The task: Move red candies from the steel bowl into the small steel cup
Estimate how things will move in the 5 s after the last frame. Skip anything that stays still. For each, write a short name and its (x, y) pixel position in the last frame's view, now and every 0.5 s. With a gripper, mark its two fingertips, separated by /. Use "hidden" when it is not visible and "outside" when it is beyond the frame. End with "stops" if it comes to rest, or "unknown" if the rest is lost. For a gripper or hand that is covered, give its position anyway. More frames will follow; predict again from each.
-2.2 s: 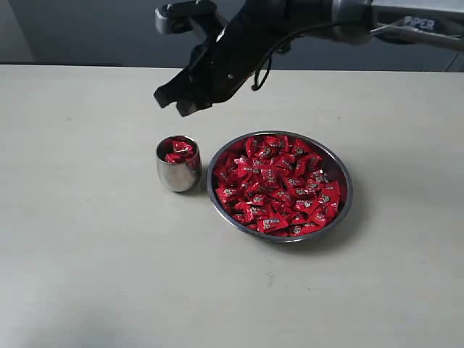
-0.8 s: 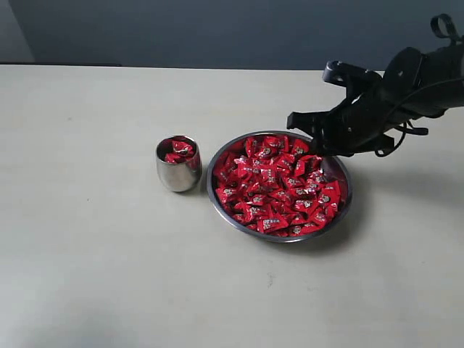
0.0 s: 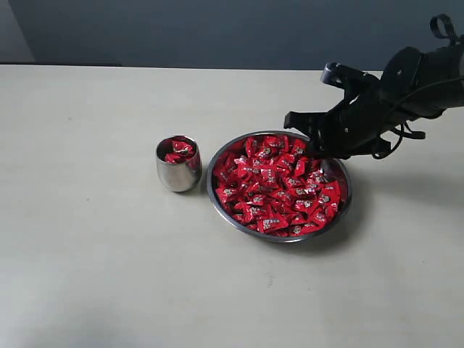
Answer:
robot's right gripper: (305, 152)/(313, 154) (309, 128)/(318, 130) (304, 132)/(312, 134) (299, 149)/(307, 152) (304, 150)/(313, 153) (301, 160)/(309, 163) (298, 153)/(306, 156) (301, 160)/(309, 163) (295, 169)/(310, 174) (287, 167)/(309, 175) (289, 169)/(310, 177)

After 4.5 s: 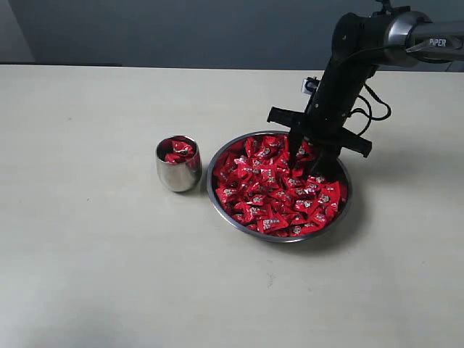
red wrapped candy: (299, 169) (301, 170) (304, 167) (307, 159) (265, 131) (207, 110) (192, 129) (177, 149) (174, 152) stops
robot's right gripper: (287, 167)/(309, 175) (289, 169)/(310, 177) (298, 172)/(308, 176) (301, 160)/(311, 163) (262, 129)/(273, 130) (178, 105)/(189, 107) (166, 147)/(176, 146) (164, 153)/(181, 151) (160, 147)/(177, 145) (245, 58)/(263, 57) (304, 129)/(322, 127)

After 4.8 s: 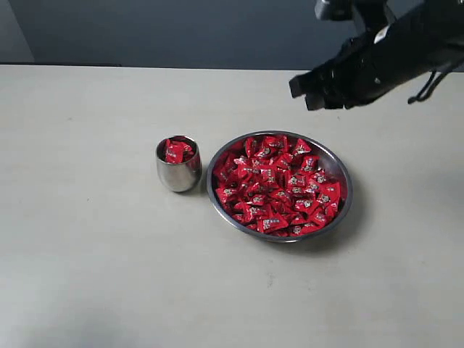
red wrapped candy: (302, 149) (302, 149) (302, 149) hidden hidden hidden (294, 145) (275, 127) (200, 119) (175, 139) (178, 144)
robot's right gripper: (301, 106)/(319, 103) (297, 139)/(314, 137) (290, 139)/(306, 136) (296, 149)/(311, 145) (296, 151)/(311, 147) (294, 161)/(309, 158) (300, 155)/(301, 155) (293, 134)/(293, 134) (195, 112)/(195, 112) (176, 144)/(177, 144) (187, 150)/(187, 150)

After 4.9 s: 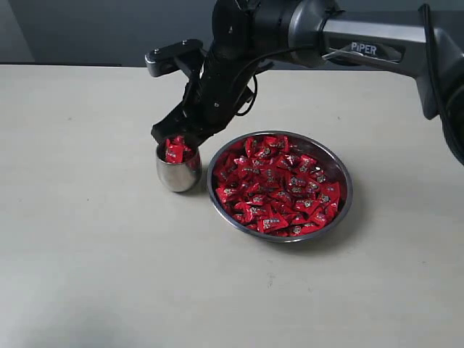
red wrapped candy: (178, 144) hidden hidden hidden hidden hidden (188, 147) stops
robot's right gripper: (185, 147)/(186, 147) (182, 155)/(182, 155) (178, 157)/(179, 157) (172, 161)/(191, 150) (171, 140)/(190, 129) (180, 114)/(201, 103) (273, 104)/(295, 98) (282, 176)/(302, 170) (284, 192)/(303, 185) (285, 200)/(303, 193) (283, 193)/(302, 187)

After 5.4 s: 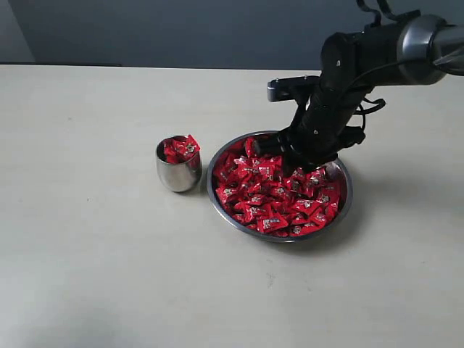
robot's right gripper: (280, 175)/(301, 172) (280, 176)/(301, 172) (278, 193)/(298, 188) (286, 192)/(301, 187) (289, 188)/(298, 186) (291, 179)/(300, 176) (290, 151)/(300, 149) (207, 91)/(216, 88) (164, 130)/(173, 127) (164, 144)/(173, 141) (167, 165)/(176, 162)

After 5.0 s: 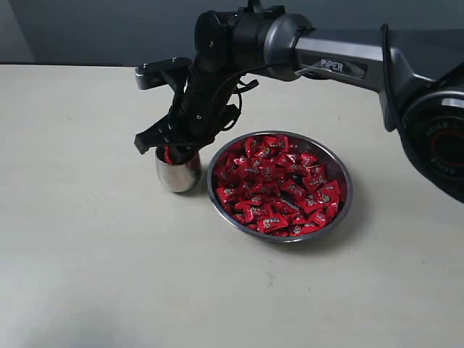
robot's right gripper: (167, 165)/(176, 162) (163, 161)/(173, 158) (160, 160)/(175, 155) (156, 162)/(178, 154) (144, 134)/(168, 126) (158, 128)/(180, 118) (191, 99)/(214, 87) (255, 91)/(274, 81) (377, 58)/(377, 58) outside outside

